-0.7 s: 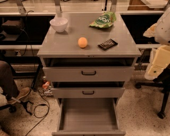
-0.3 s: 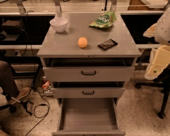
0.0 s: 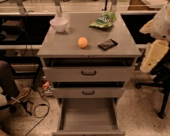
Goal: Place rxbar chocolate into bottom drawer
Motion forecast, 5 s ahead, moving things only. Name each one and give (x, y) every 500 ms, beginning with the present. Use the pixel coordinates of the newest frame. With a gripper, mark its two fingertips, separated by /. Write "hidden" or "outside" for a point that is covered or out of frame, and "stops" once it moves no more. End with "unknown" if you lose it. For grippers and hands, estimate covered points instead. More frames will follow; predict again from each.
robot gripper: (144, 71)/(141, 31) (135, 62)/(134, 29) (131, 58)/(131, 27) (131, 54)/(130, 25) (130, 50)/(127, 23) (128, 49)/(124, 23) (124, 49)/(120, 24) (120, 49)/(116, 25) (116, 49)/(111, 27) (114, 50)/(107, 29) (112, 51)/(104, 31)

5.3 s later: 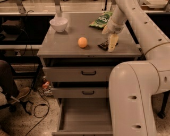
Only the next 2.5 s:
dark chocolate rxbar: (108, 45) (107, 43) (107, 42) (107, 52) (108, 83) (110, 115)
robot gripper: (110, 51)/(103, 33) (109, 48)/(103, 35) (107, 45)/(104, 37) (109, 44)/(107, 40) (118, 46)/(116, 43) (128, 48)/(126, 46)

